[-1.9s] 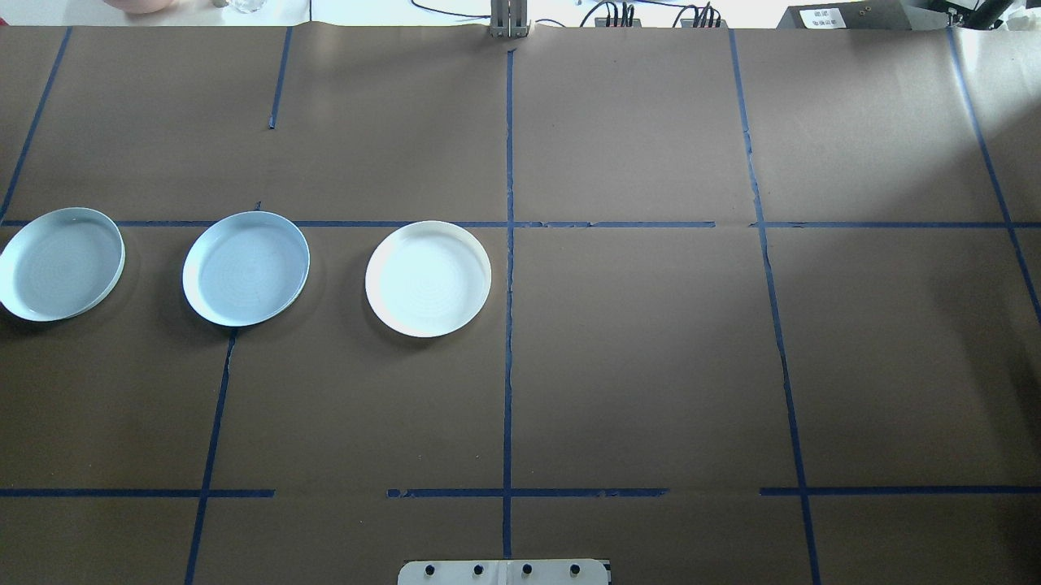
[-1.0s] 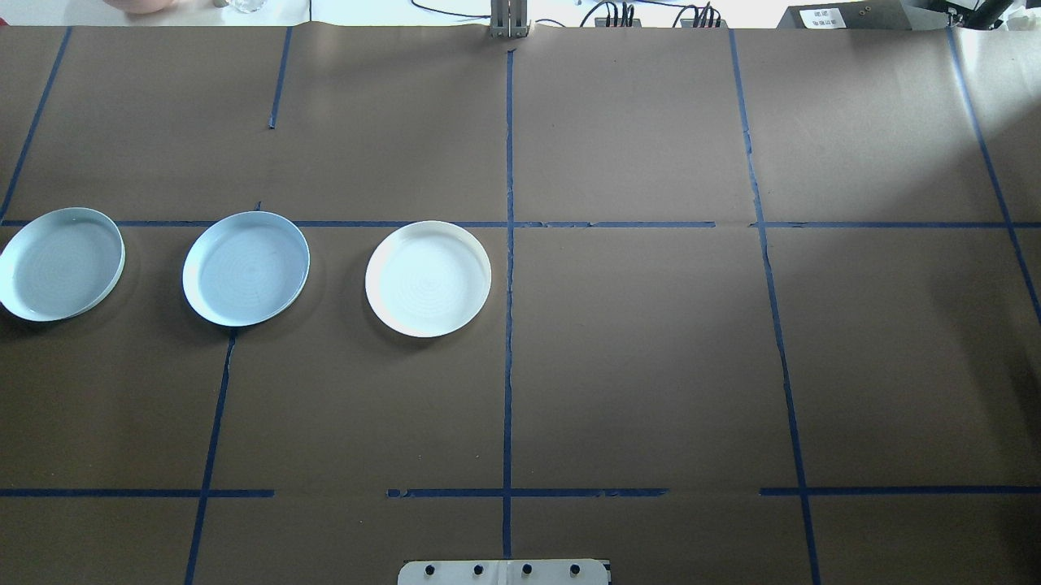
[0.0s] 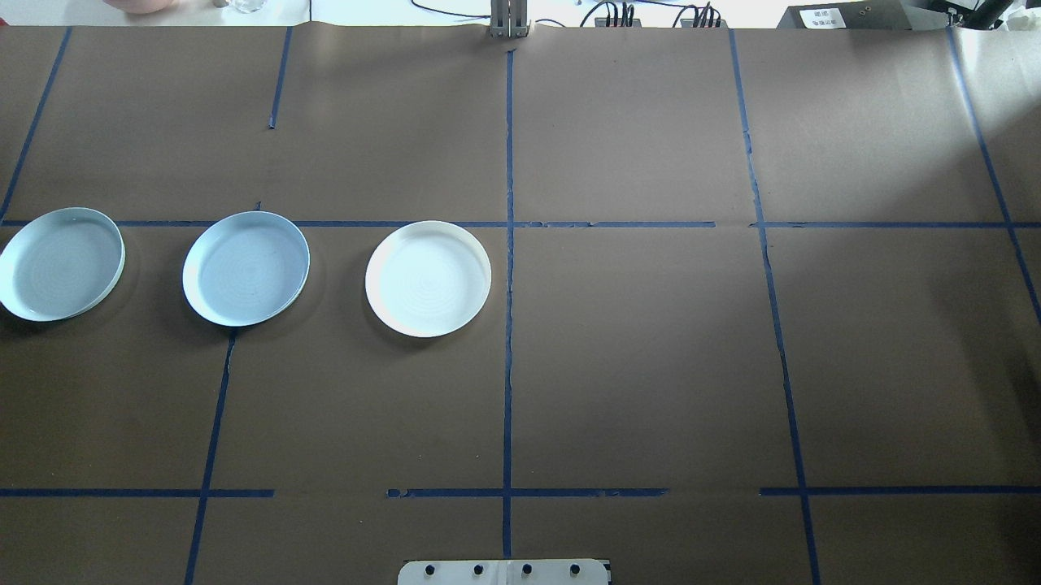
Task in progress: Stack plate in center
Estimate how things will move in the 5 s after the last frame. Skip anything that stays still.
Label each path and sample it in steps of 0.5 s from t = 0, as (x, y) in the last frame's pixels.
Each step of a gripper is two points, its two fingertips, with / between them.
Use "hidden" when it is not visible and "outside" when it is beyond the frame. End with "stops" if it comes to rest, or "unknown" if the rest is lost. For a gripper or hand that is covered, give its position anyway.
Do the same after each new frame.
pale blue plate: (60, 263) (60, 263) (60, 263) (60, 263) (62, 262) (74, 250) (114, 217) (176, 237) (223, 267) (234, 273) (237, 272)
robot gripper: outside outside outside outside (22, 260)/(9, 267) (25, 248)/(18, 251) (62, 214)/(55, 218) (124, 231)/(118, 234) (174, 258)/(168, 261) (185, 262)/(179, 265) (188, 260)/(182, 263)

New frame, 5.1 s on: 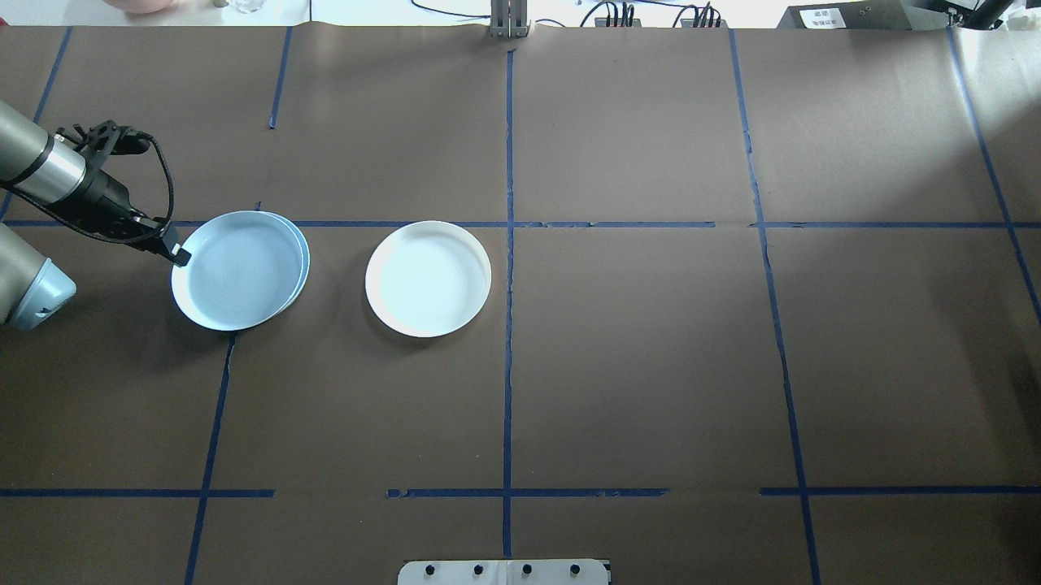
robot gripper: (189, 260)/(182, 263) (189, 257)/(182, 260) (189, 255)/(182, 259) (190, 253)/(182, 258) (204, 240)/(185, 247) (259, 212)/(232, 221) (368, 248)/(335, 259) (376, 265)/(345, 276) (385, 285)/(359, 294) (384, 289)/(369, 297) (374, 285)/(368, 290)

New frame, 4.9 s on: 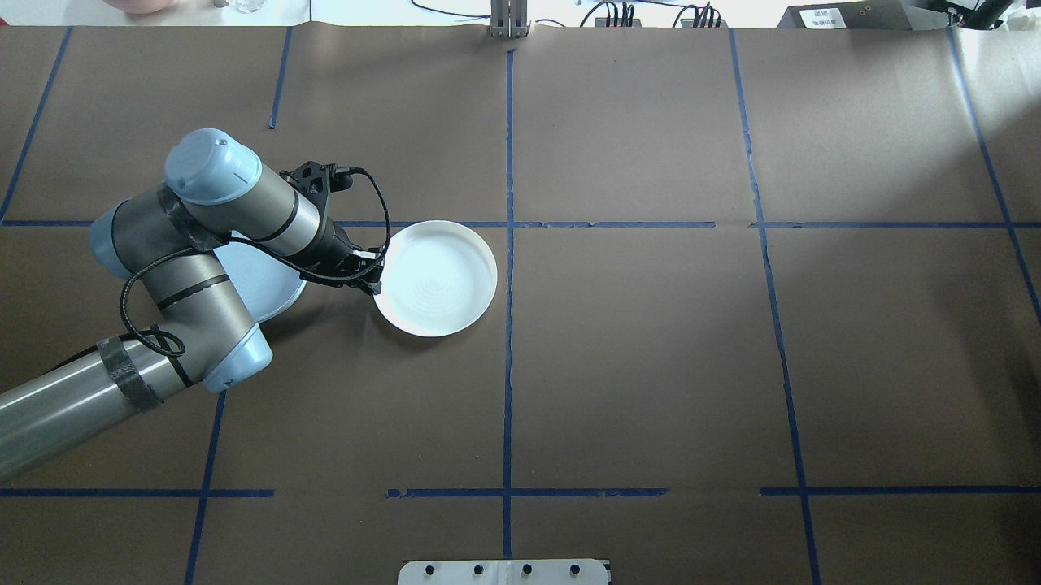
white plate: (434, 278) (397, 262) (295, 274) (244, 277) (230, 262) (231, 245) (237, 248) (245, 265) stops
robot gripper: (381, 289)/(374, 294) (339, 265)/(332, 269) (235, 270)/(229, 273) (186, 267)/(179, 271) (171, 254)/(165, 257) (174, 240)/(168, 244) (179, 237)/(170, 243) (178, 235)/(156, 241) (131, 221)/(95, 226) outside outside

